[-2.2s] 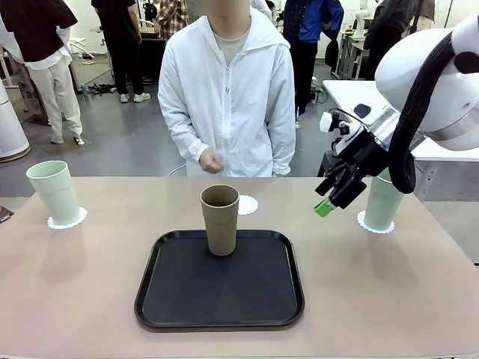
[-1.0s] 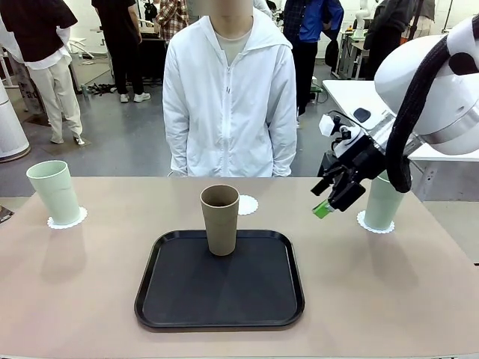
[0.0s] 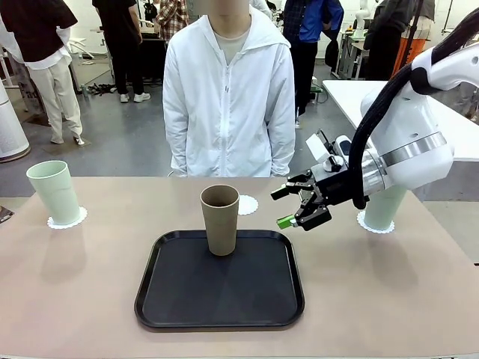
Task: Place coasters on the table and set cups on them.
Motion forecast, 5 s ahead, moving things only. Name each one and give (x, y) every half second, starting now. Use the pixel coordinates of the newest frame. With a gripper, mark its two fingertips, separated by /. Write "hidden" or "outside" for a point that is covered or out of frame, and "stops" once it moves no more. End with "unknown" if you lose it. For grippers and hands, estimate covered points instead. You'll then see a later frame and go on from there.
brown cup: (221, 219) (221, 219) (221, 219) (221, 219) (221, 219) (221, 219) (219, 219) (215, 218) (211, 216) (210, 208) (218, 176)
robot's right gripper: (271, 198)/(277, 224) (271, 200)/(277, 225) (259, 198)/(262, 223) (254, 204)/(253, 227) (237, 217)/(237, 240) (231, 219)/(231, 242) (223, 220)/(222, 242) (213, 217)/(212, 239) (202, 223)/(201, 231) (205, 213)/(204, 231) (206, 176)/(204, 194)

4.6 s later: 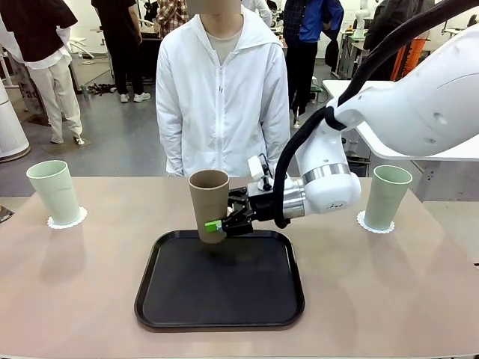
brown cup: (210, 206) (220, 169) (241, 146) (250, 138) (251, 144) (251, 154) (252, 163) (248, 171) (245, 178) stops
robot's right gripper: (205, 208)/(204, 227) (210, 171)/(208, 188) (240, 147)/(238, 161) (246, 144)/(244, 156) (244, 146)/(244, 158) (248, 153)/(250, 166) (244, 166)/(248, 178) (240, 171)/(245, 183) (236, 182)/(241, 194) (235, 182)/(241, 194) (232, 184)/(237, 196)

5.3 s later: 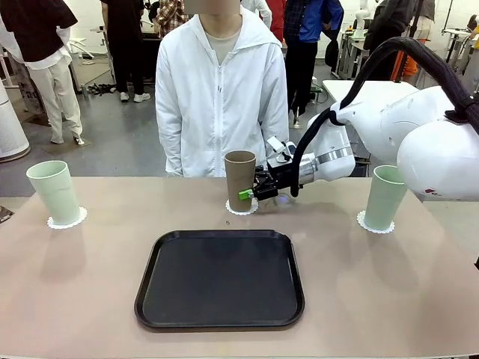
robot's right gripper: (231, 183)/(237, 195) (233, 184)/(239, 197) (234, 186)/(241, 200) (237, 187)/(244, 201) (245, 185)/(252, 198) (272, 168)/(268, 180) (299, 154)/(282, 165) (328, 157)/(300, 165) (333, 168)/(303, 179) (330, 165)/(300, 175) (330, 165)/(300, 175)

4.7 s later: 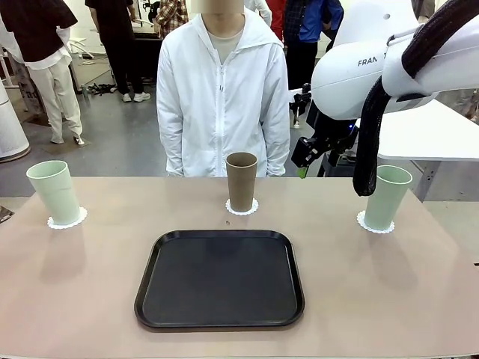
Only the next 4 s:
robot's right gripper: (330, 165)/(300, 175) (330, 165)/(300, 175) (354, 168)/(320, 170) (436, 158)/(412, 136) (451, 180)/(450, 150) (458, 195)/(459, 163) stops

